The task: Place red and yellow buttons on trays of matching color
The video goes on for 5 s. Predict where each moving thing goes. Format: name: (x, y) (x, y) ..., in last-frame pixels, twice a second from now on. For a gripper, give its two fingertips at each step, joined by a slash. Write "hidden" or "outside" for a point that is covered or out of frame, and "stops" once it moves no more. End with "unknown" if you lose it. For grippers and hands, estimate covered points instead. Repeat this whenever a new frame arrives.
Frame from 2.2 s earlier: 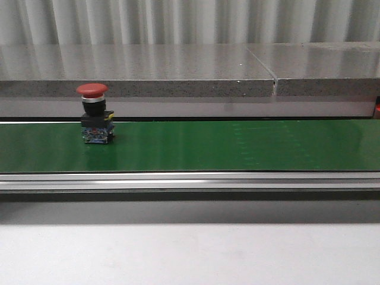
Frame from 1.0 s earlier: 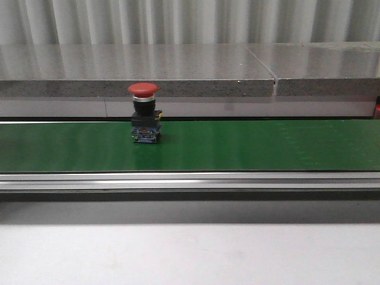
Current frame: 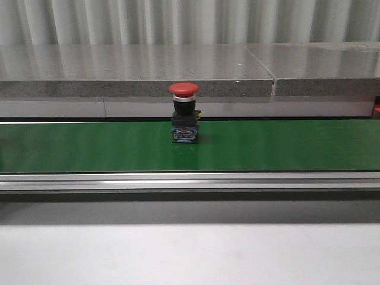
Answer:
red mushroom push button: (185, 113) (207, 113) (228, 112) (249, 112) (272, 112) hidden hidden hidden hidden hidden hidden
yellow mushroom push button: hidden (3, 119) (21, 119) (41, 118) (64, 118) (84, 117) (103, 117) (123, 117) (144, 117) (167, 116) (188, 116)

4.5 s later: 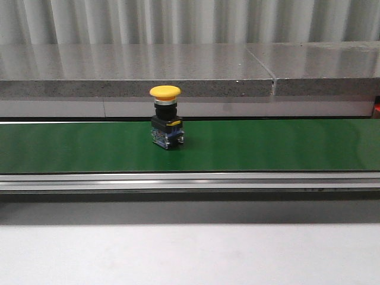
yellow mushroom push button: (167, 116) (188, 116) (210, 116) (227, 116) (249, 116) (270, 116) (293, 116) (315, 115) (332, 115) (346, 114) (366, 102)

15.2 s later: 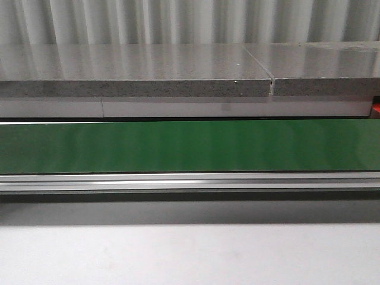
red mushroom push button: hidden hidden (1, 132) (7, 123) (25, 123) (50, 122) (69, 122) (90, 122) (110, 122) (131, 122) (152, 122)

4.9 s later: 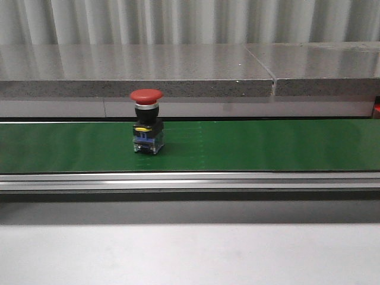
red mushroom push button: (147, 122) (169, 122) (189, 121) (211, 121) (232, 120) (253, 119) (285, 103) hidden hidden hidden hidden
yellow mushroom push button: hidden (1, 131) (9, 123) (29, 122) (50, 122) (71, 122) (92, 122) (113, 122) (134, 122) (156, 121) (178, 121)
black robot gripper: outside outside outside (289, 51)/(341, 50) (278, 67)/(323, 66) (260, 93)/(294, 92) (270, 91)/(297, 91) outside outside outside outside

